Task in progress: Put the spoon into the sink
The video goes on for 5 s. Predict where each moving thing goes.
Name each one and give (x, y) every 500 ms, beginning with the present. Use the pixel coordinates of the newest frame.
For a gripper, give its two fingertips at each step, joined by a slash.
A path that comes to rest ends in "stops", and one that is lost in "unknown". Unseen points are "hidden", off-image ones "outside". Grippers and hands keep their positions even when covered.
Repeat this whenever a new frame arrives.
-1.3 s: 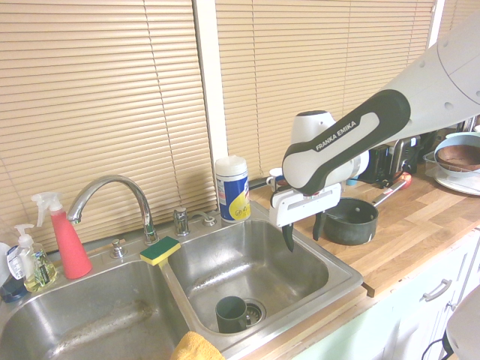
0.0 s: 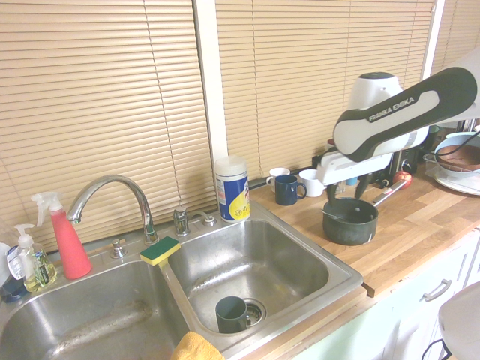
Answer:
metal spoon: (342, 219) (342, 219) (342, 219) (342, 219) (341, 218) (340, 218) (340, 218) (341, 217) (342, 215) (339, 203) (318, 203)
white robot gripper with black fingers: (332, 208)/(357, 199) (353, 211)/(375, 199) (339, 209)/(358, 197) (337, 215)/(354, 202) (336, 218)/(349, 205) (335, 220)/(344, 207) (334, 221)/(339, 211) (333, 219)/(335, 215) (333, 217)/(335, 214) (334, 202)/(335, 199) (315, 200)/(317, 198)

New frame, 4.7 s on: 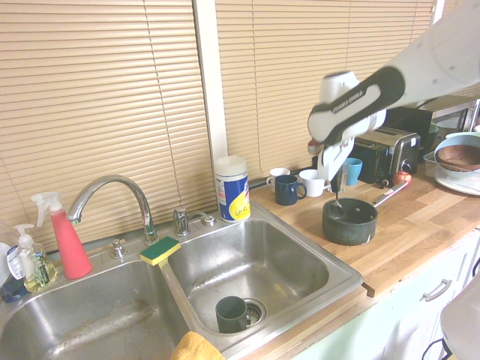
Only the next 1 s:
metal spoon: (337, 196) (301, 209) (265, 223)
white robot gripper with black fingers: (335, 193)/(336, 191) (298, 206)/(300, 204) (262, 220)/(264, 218)

